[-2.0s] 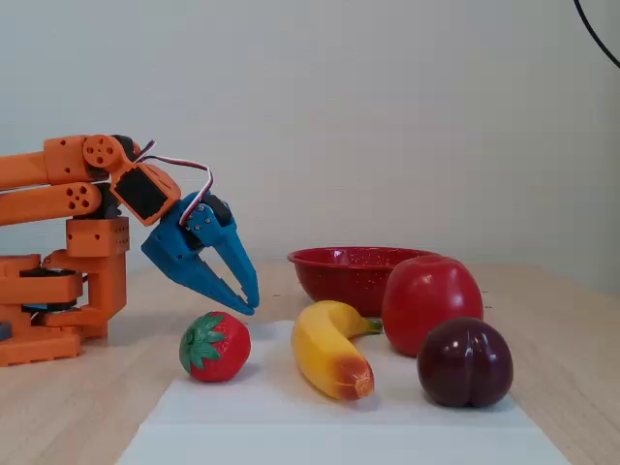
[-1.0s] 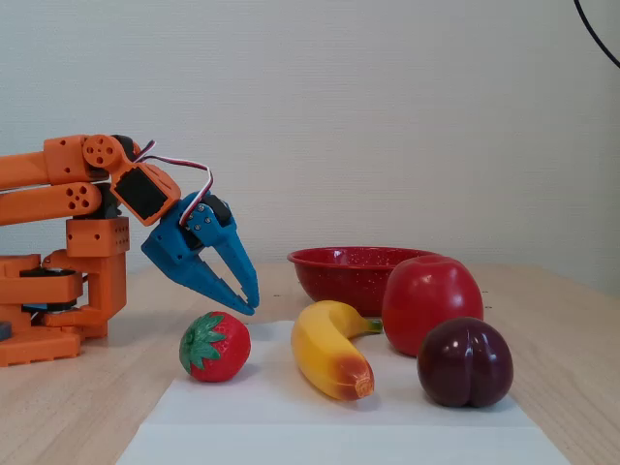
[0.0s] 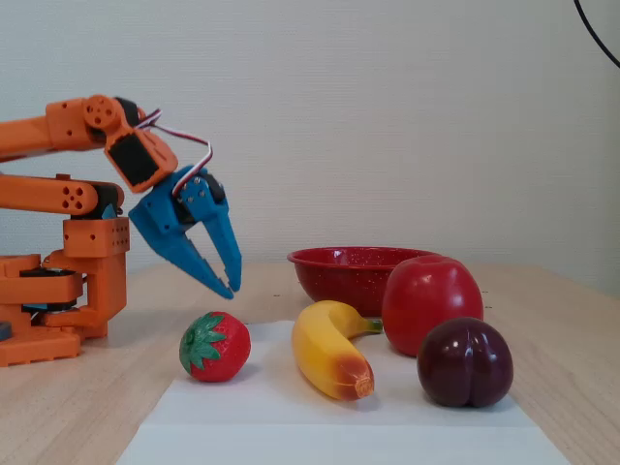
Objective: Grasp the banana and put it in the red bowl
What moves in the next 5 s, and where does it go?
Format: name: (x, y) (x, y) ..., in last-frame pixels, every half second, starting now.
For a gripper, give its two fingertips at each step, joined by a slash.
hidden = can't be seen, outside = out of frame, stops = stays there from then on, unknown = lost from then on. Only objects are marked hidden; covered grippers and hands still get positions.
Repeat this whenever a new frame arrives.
yellow banana: (331, 349) (331, 349) (331, 349) (331, 349) (331, 349) (331, 349) (331, 349) (330, 349) (312, 351) (298, 261) (311, 223)
blue robot gripper: (232, 297)/(237, 290) (236, 266)/(242, 260) (253, 258)/(271, 255) (260, 274)/(329, 259) (263, 295)/(392, 265) (256, 334)/(401, 310) (258, 359)/(403, 342) (289, 354)/(354, 345) (270, 351)/(335, 349) (257, 272)/(323, 266) (271, 240)/(328, 226)

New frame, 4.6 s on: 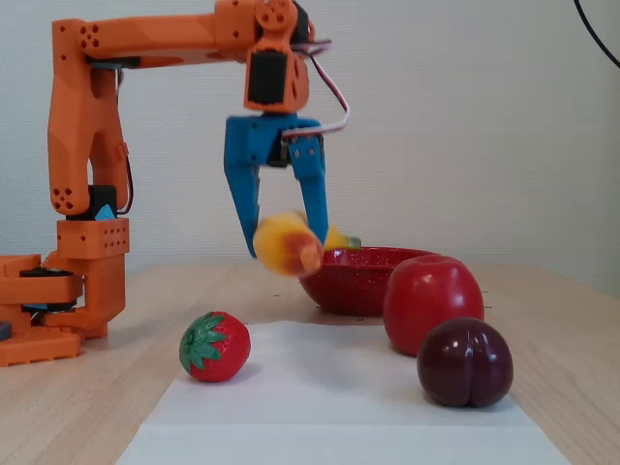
yellow banana: (295, 243) (315, 218) (334, 192) (349, 183) (353, 241) (381, 249) (384, 249) (387, 249) (386, 249) stops
blue robot gripper: (255, 257)/(321, 249) (274, 235)/(329, 220) (294, 214)/(338, 191) (311, 207)/(346, 179) (315, 262)/(352, 233) (314, 238)/(358, 213) (299, 206)/(326, 189) (285, 174)/(294, 165) (273, 212)/(278, 204) (299, 253)/(301, 243) (302, 247)/(302, 238)

